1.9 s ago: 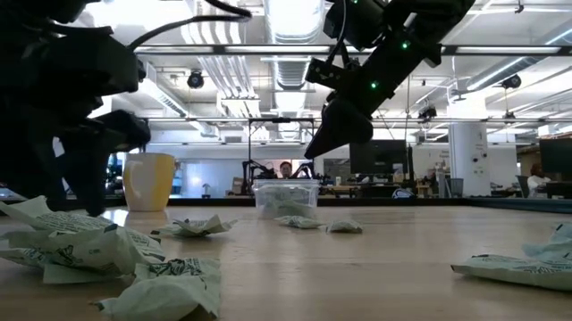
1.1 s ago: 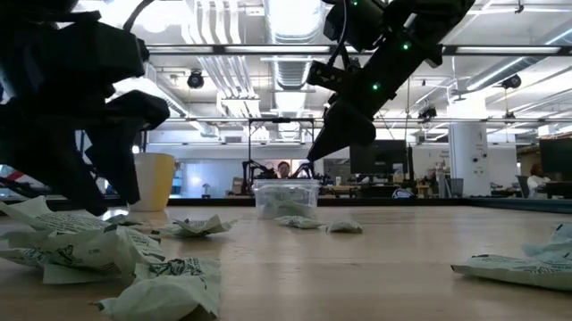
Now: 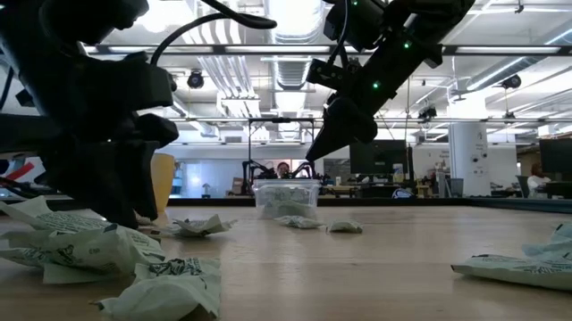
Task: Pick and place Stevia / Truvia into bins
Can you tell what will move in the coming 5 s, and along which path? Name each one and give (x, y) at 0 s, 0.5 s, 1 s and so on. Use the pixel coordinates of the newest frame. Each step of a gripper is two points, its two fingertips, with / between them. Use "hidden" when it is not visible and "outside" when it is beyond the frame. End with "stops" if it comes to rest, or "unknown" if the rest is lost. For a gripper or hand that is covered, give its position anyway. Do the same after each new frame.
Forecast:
small white sweetener packet: (139, 221) (173, 188) (240, 155) (271, 156) (287, 168) (286, 193) stops
robot's left gripper: (151, 220)/(137, 227) (177, 193)/(177, 193) (254, 148)/(254, 148) (288, 137)/(288, 137) (295, 158)/(295, 161) (282, 144)/(284, 152) (272, 135)/(273, 141) (265, 144)/(266, 150) stops
robot's right gripper: (309, 158)/(310, 156) (313, 162)/(313, 159) (342, 157)/(342, 155) (368, 172)/(367, 170) (386, 181)/(384, 179) (467, 199)/(464, 196) (549, 192)/(551, 189) outside outside outside outside

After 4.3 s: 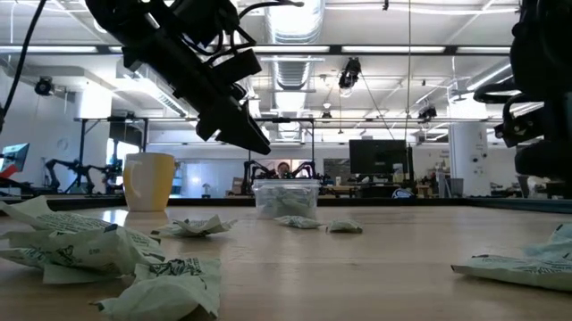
flat white sweetener packet: hidden hidden (557, 220) (517, 221) (509, 221) (509, 221) (510, 220) (514, 219) (496, 207) (426, 168) (341, 122)
robot's left gripper: (265, 144)/(266, 150) (264, 145)/(265, 152) (265, 145)/(266, 151) (266, 143)/(267, 150) (264, 146)/(265, 153) (265, 145)/(266, 151) (268, 141)/(269, 147) (270, 138)/(272, 143) (271, 137)/(273, 143) (270, 126)/(273, 130) (256, 86)/(257, 87)
robot's right gripper: outside outside outside (475, 175)/(475, 175) (464, 164)/(464, 164) (471, 185)/(472, 184) (481, 210)/(483, 210) (492, 223)/(495, 221) (477, 213)/(477, 212) (398, 148)/(398, 148) (324, 116)/(324, 116)

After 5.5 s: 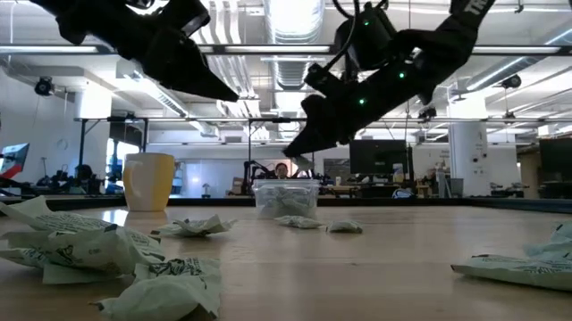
flat white sweetener packet: (300, 161) (295, 191) stops
white sweetener packet: hidden hidden hidden hidden hidden hidden (59, 176) (233, 128) (273, 165) (276, 190) (276, 190)
robot's left gripper: (236, 99)/(236, 99) (230, 112)/(229, 112) (152, 160)/(142, 154) (43, 147)/(15, 128) outside outside (114, 163)/(114, 164) (258, 116)/(258, 116) (291, 154)/(291, 154) (300, 144)/(302, 155) (269, 115)/(271, 121)
robot's right gripper: (286, 154)/(286, 154) (284, 159)/(288, 158) (331, 166)/(327, 166) (340, 170)/(333, 169) (339, 162)/(332, 161) (339, 162)/(333, 162) (342, 164)/(336, 164) (367, 175)/(361, 177) (360, 175)/(348, 178) (356, 207)/(343, 210) (356, 223)/(342, 225)

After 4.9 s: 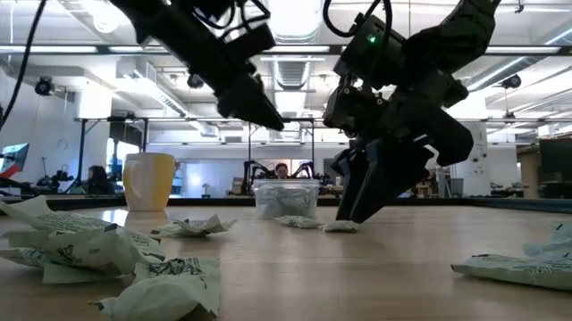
small white sweetener packet: (341, 226) (340, 227) (341, 213) (342, 195) (323, 147) (294, 160) (290, 188) stops
crumpled white sweetener packet: (203, 226) (203, 226) (203, 226) (203, 226) (203, 226) (203, 226) (203, 226) (203, 226) (203, 226) (216, 203) (234, 172)
printed white sweetener packet: (181, 229) (181, 229) (181, 229) (181, 229) (181, 229) (181, 229) (181, 229) (181, 229) (181, 229) (199, 206) (196, 210)
robot's left gripper: (276, 118)/(279, 126) (255, 106)/(256, 110) (246, 116)/(247, 121) (242, 114)/(243, 118) (214, 130)/(211, 134) (217, 135)/(210, 136) (199, 150)/(179, 148) (189, 202)/(162, 206) (189, 233)/(165, 243) (183, 225)/(182, 226) (211, 189)/(211, 190)
robot's right gripper: (357, 225)/(343, 226) (352, 214)/(337, 217) (350, 226)/(334, 227) (358, 226)/(358, 226) (326, 144)/(326, 144) (299, 155)/(299, 155) (288, 154)/(291, 146) (293, 139)/(294, 130) (297, 140)/(299, 131) (301, 143)/(302, 135) (307, 144)/(307, 136)

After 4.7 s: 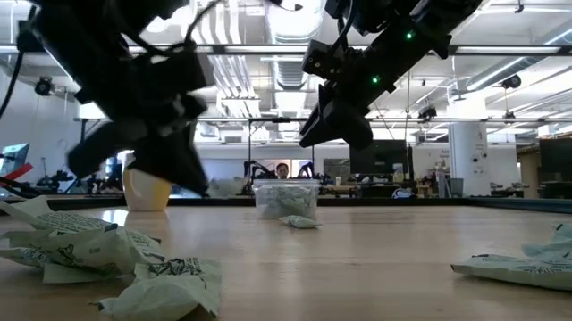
crumpled white sweetener packet: (224, 187) (240, 162) (265, 152) (280, 172) (282, 185) stops
printed white sweetener packet: (211, 190) (186, 223) (176, 236) stops
white sweetener packet: (300, 222) (300, 222) (300, 222) (300, 222) (300, 222) (300, 222) (300, 222) (301, 221) (307, 218) (317, 206) (292, 156)
robot's left gripper: (207, 191)/(206, 191) (211, 175)/(211, 175) (248, 151)/(248, 151) (268, 159)/(268, 159) (266, 148)/(269, 156) (220, 132)/(220, 136) (191, 122)/(185, 124) (190, 122)/(184, 124) (189, 123)/(183, 125) (189, 124)/(183, 126) (186, 128)/(180, 131)
robot's right gripper: (303, 143)/(303, 135) (309, 145)/(309, 137) (312, 135)/(313, 129) (351, 131)/(351, 127) (360, 142)/(357, 143) (345, 102)/(335, 107) (317, 183)/(304, 183) (313, 217)/(298, 213) (320, 224)/(312, 221) (318, 205)/(317, 205) (287, 151)/(287, 151)

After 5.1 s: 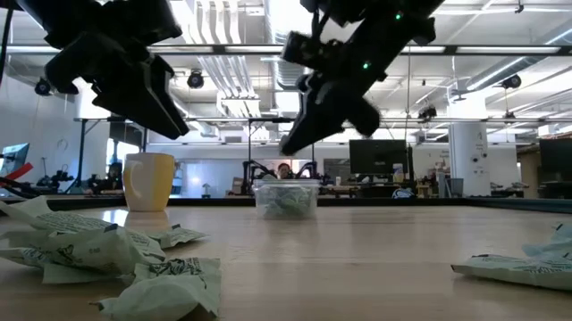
printed white sweetener packet: (176, 236) (176, 236) (176, 236) (177, 235) (179, 229) (231, 183) (282, 133) (284, 159) (286, 176) stops
white sweetener packet: (286, 146) (287, 177) (288, 183) stops
robot's left gripper: (185, 130)/(179, 133) (182, 139)/(177, 141) (194, 166)/(170, 165) (196, 227)/(168, 228) (191, 235)/(180, 236) (234, 184)/(234, 185) (278, 132)/(278, 133) (281, 142)/(282, 144) (279, 135)/(282, 142) stops
robot's right gripper: (286, 150)/(286, 150) (293, 166)/(294, 162) (307, 128)/(306, 126) (339, 118)/(337, 117) (340, 118)/(338, 118) (350, 126)/(348, 126) (391, 155)/(388, 154) (440, 182)/(434, 180) (509, 184)/(498, 184) (570, 209)/(555, 208) outside

